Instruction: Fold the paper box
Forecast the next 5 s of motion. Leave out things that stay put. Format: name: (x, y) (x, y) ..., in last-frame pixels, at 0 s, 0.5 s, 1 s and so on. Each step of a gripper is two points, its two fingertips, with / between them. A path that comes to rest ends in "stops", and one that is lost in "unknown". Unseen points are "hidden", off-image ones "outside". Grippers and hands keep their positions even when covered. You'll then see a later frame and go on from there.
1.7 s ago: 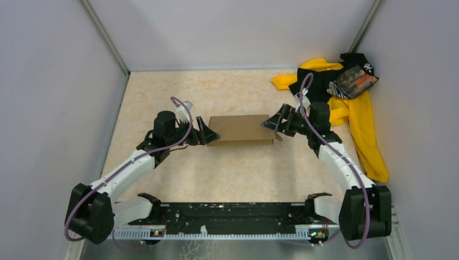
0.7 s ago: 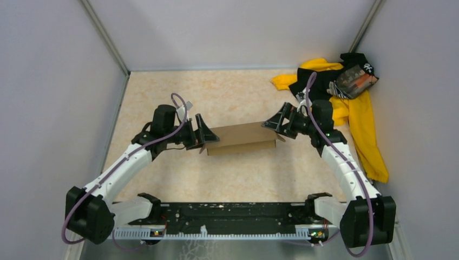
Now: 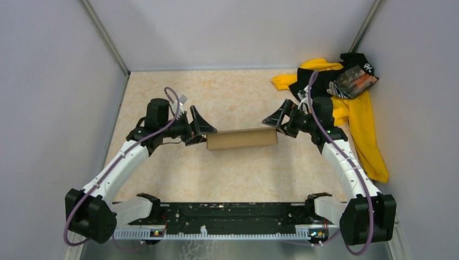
brown cardboard box: (242, 139) (238, 138) (236, 136) (235, 134) (230, 134) (229, 133) (226, 130) stops
robot's left gripper: (208, 139)/(217, 131) (204, 136)/(212, 126) (202, 132)/(210, 121) (201, 126)/(208, 116) (195, 123)/(201, 113) (192, 124)/(199, 114) (186, 118)/(194, 110) (183, 116)/(192, 109) (174, 108)/(186, 103) (168, 103)/(182, 101) (176, 110)/(193, 113)
robot's right gripper: (262, 121)/(274, 128) (260, 121)/(271, 129) (258, 120)/(269, 128) (257, 116)/(269, 123) (263, 115)/(276, 123) (266, 114)/(278, 122) (267, 114)/(280, 122) (268, 115)/(282, 123) (276, 110)/(293, 113) (272, 112)/(293, 108) (267, 120)/(277, 116)

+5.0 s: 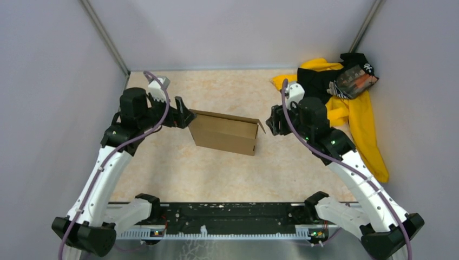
robot's right gripper: (267, 121)/(277, 117) (260, 130)/(268, 125) (261, 127)/(267, 124) (260, 126)/(266, 123) (260, 127)/(265, 124) (259, 127)/(263, 125) (259, 126)/(261, 125) (259, 125)/(263, 123) (261, 123)/(264, 121) stops

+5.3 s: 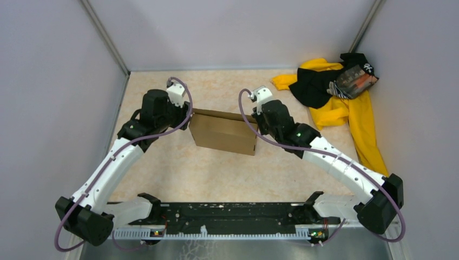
brown cardboard box: (224, 131) (221, 129) (220, 125) stops
robot's right gripper: (259, 119)/(260, 118) (255, 113)/(256, 113) (252, 103)/(253, 102) stops

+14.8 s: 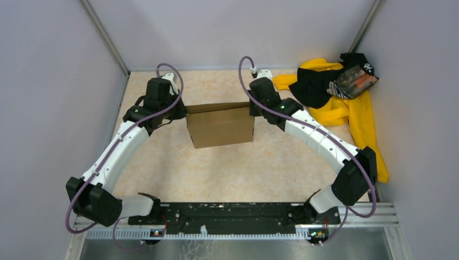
brown cardboard box: (220, 125) (221, 125) (222, 125) (222, 126) (222, 126) (223, 126) (224, 126) (226, 125) (228, 125) stops
robot's left gripper: (189, 111)/(189, 111) (190, 111)/(190, 111) (190, 112)/(190, 112) (190, 115)/(190, 115) (190, 115)/(190, 115) (191, 116)/(191, 116) (193, 116)/(193, 116) (196, 116)/(196, 116) (198, 117)/(198, 117) stops
robot's right gripper: (251, 107)/(252, 107) (252, 107)/(253, 107) (252, 107)/(253, 107) (253, 109)/(253, 109) (253, 109)/(253, 109) (254, 112)/(254, 112) (256, 113)/(256, 113) (258, 113)/(259, 113) (260, 113)/(260, 113) (260, 116)/(261, 116) (259, 116)/(263, 117)

